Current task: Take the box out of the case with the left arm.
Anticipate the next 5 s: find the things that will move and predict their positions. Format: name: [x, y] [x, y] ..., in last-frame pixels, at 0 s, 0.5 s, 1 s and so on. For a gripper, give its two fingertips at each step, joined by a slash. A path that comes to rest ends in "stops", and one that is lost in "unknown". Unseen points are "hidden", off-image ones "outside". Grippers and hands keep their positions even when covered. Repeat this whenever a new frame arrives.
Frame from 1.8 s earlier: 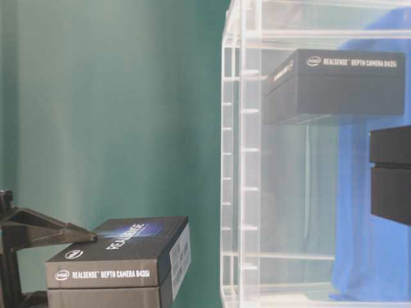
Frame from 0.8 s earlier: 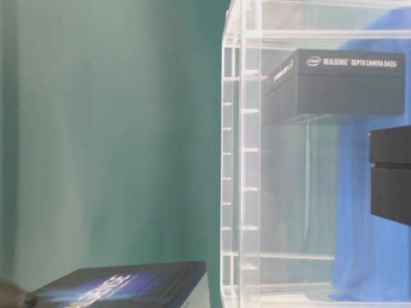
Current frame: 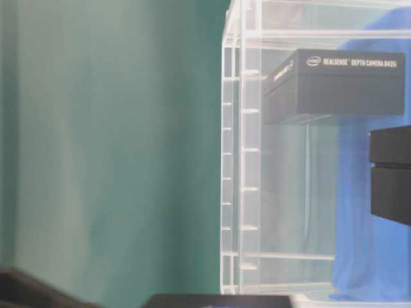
black gripper with teal tape: [119, 307]/[122, 307] [327, 307]/[327, 307] [360, 307]/[360, 307] [392, 307]/[392, 307] [410, 307]/[410, 307] outside outside outside outside outside outside

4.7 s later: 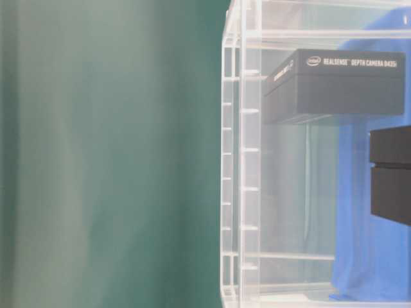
black gripper with teal tape: outside outside outside [210, 73]/[217, 140] [207, 48]/[215, 116] [207, 49]/[215, 116] [214, 53]/[221, 120] [222, 57]/[226, 124] [245, 62]/[247, 128] [276, 65]/[277, 132] [279, 62]/[281, 130]

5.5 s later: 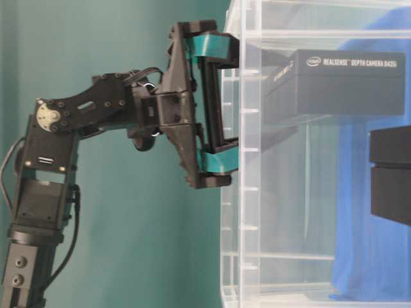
black RealSense camera box: [333, 87] [333, 87] [332, 87] [322, 87] [276, 93] [220, 85] [160, 83] [138, 85] [117, 88] [110, 88] [111, 87]
black gripper with teal tape: [295, 61]/[298, 129] [308, 61]/[311, 128] [307, 62]/[312, 121] [297, 62]/[302, 121] [248, 66]/[253, 129] [188, 58]/[196, 124] [133, 57]/[144, 124] [115, 59]/[127, 126] [97, 61]/[111, 128] [90, 62]/[104, 129] [90, 61]/[104, 129]

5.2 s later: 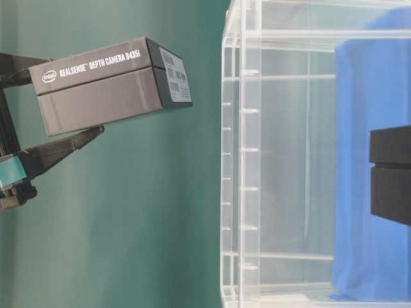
black RealSense camera box: [112, 87] [102, 71] [83, 47] [67, 31] [83, 28] [163, 23] [370, 29] [387, 25] [396, 23] [402, 21] [405, 24]
black gripper with teal tape: [90, 61]/[104, 128] [76, 44]/[93, 122] [50, 16]/[71, 113] [17, 0]/[41, 112] [28, 0]/[54, 109] [112, 0]/[139, 94] [295, 0]/[321, 101] [355, 0]/[382, 78] [370, 0]/[399, 76] [381, 0]/[410, 67] [368, 0]/[401, 70]

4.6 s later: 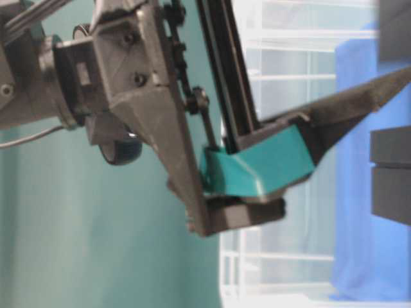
black gripper with teal tape: [382, 0]/[410, 71] [365, 0]/[399, 69] [242, 0]/[282, 62] [171, 38]/[201, 132] [185, 92]/[196, 239] outside outside outside outside outside outside

